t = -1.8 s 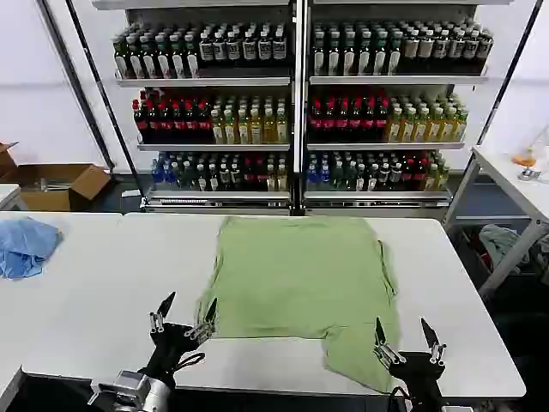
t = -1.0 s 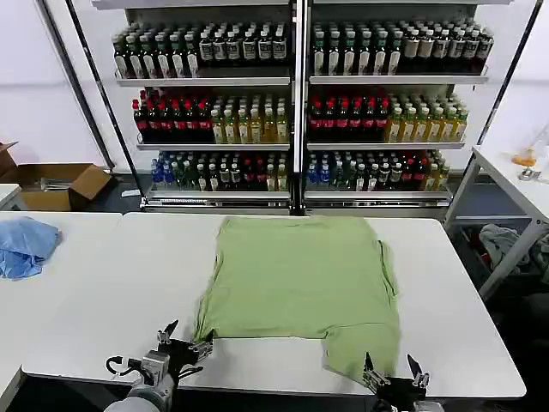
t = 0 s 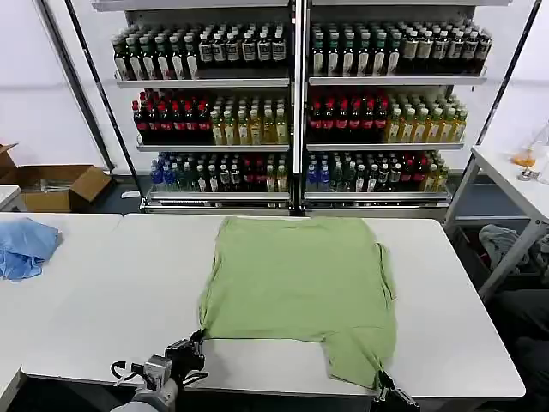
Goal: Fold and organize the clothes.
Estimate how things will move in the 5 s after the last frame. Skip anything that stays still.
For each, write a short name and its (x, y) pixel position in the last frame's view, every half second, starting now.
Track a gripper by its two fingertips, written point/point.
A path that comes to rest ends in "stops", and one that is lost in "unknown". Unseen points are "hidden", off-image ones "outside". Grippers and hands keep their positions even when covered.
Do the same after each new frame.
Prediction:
green polo shirt: (303, 288) (300, 291) (302, 286) (302, 279) (299, 272) (298, 270) (298, 270) (298, 270) (298, 269) (299, 270) (302, 276)
robot's left gripper: (205, 338)/(207, 338) (203, 333)/(205, 333) (198, 313)/(200, 314) (201, 302)/(202, 302) (205, 286)/(206, 287) (199, 278)/(224, 283) (193, 278)/(220, 282) (197, 285)/(224, 289) (211, 293)/(215, 293) stops
robot's right gripper: (382, 364)/(382, 364) (398, 343)/(398, 343) (414, 319)/(414, 319) (409, 293)/(409, 293) (387, 265)/(387, 265) (374, 256)/(378, 256) (371, 262)/(401, 260) (380, 296)/(411, 297) (379, 310)/(379, 310) (375, 312)/(375, 312) (380, 311)/(380, 311)

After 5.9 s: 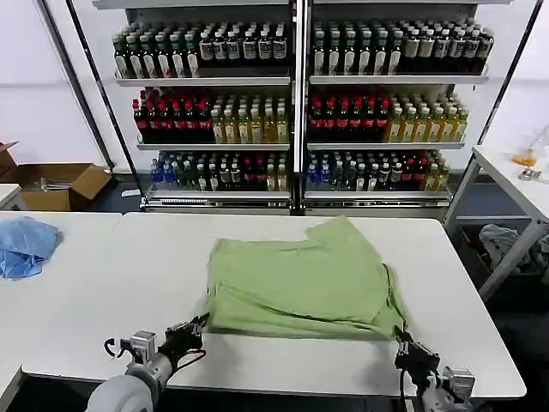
green polo shirt: (307, 288) (306, 297) (304, 306) (303, 315) stops
robot's left gripper: (209, 315)/(210, 315) (200, 332)/(201, 332) (180, 329)/(210, 338) (170, 298)/(201, 303) (186, 270)/(213, 274) (202, 255)/(227, 258) (209, 256)/(234, 260) (224, 261)/(225, 261) (224, 261)/(226, 261) (221, 256)/(222, 256) (221, 256)/(222, 256)
robot's right gripper: (399, 330)/(399, 330) (403, 354)/(403, 354) (390, 350)/(426, 347) (391, 307)/(427, 306) (368, 268)/(397, 268) (349, 245)/(375, 245) (342, 239)/(365, 240) (348, 247)/(348, 247) (347, 251)/(347, 251) (351, 246)/(351, 246) (367, 241)/(367, 241)

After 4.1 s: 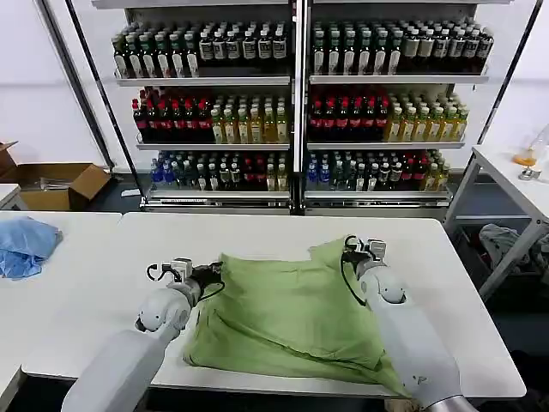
green polo shirt: (303, 315) (303, 315) (303, 319) (304, 326) (305, 334) (305, 336) (305, 336) (305, 336) (276, 330) (241, 321) (257, 318)
robot's left gripper: (223, 260)/(225, 260) (221, 255)/(223, 255) (220, 257)/(221, 257) (214, 273)/(215, 273) (212, 292)/(214, 292) (192, 292)/(220, 297) (200, 303)/(229, 306) (216, 311)/(218, 311) (203, 314)/(205, 314) (141, 282)/(142, 282) (202, 260)/(203, 260)
robot's right gripper: (348, 251)/(348, 251) (353, 243)/(353, 243) (371, 244)/(371, 244) (389, 265)/(389, 265) (395, 288)/(395, 288) (381, 294)/(412, 297) (384, 304)/(416, 307) (386, 307)/(419, 310) (389, 302)/(422, 304) stops

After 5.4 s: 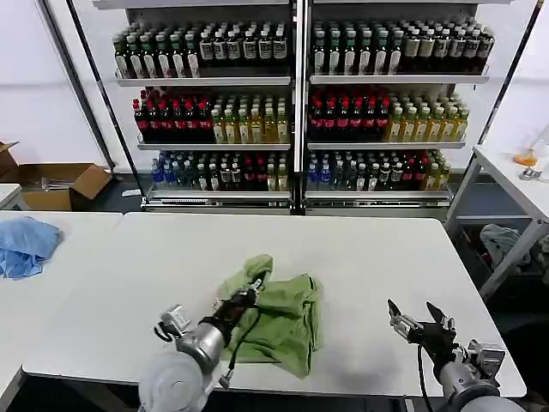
green polo shirt: (269, 315) (275, 320) (275, 322) (275, 322) (275, 322) (249, 311) (222, 300) (220, 292) (234, 285) (267, 282) (304, 282)
robot's left gripper: (263, 272)/(264, 272) (293, 281)/(316, 275) (276, 276)/(300, 272) (221, 295)/(248, 292) (237, 304)/(239, 304) (242, 305)/(243, 305) (225, 286)/(226, 286) (132, 226)/(133, 225) (231, 256)/(232, 256) (318, 262)/(331, 265) (341, 242)/(370, 247)
robot's right gripper: (388, 296)/(421, 298) (387, 295)/(420, 297) (387, 294)/(419, 297) (387, 296)/(419, 299) (390, 297)/(424, 300) (394, 298)/(428, 300) (396, 295)/(430, 298) (391, 288)/(424, 292) (396, 288)/(429, 292) (400, 286)/(434, 291) (396, 282)/(430, 285)

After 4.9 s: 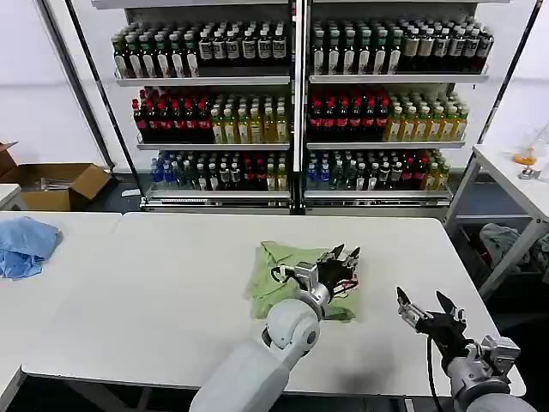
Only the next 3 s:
robot's left gripper: (340, 246)/(368, 251) (284, 236)/(312, 238) (217, 258)/(246, 257) (199, 269)/(228, 268) (197, 270)/(226, 269) (202, 268)/(232, 269) (203, 270)/(234, 272)
robot's right gripper: (397, 283)/(431, 287) (378, 274)/(408, 279) (355, 261)/(355, 261) (346, 253)/(346, 253) (333, 238)/(356, 243) (360, 246)/(389, 247) (387, 279)/(422, 280)

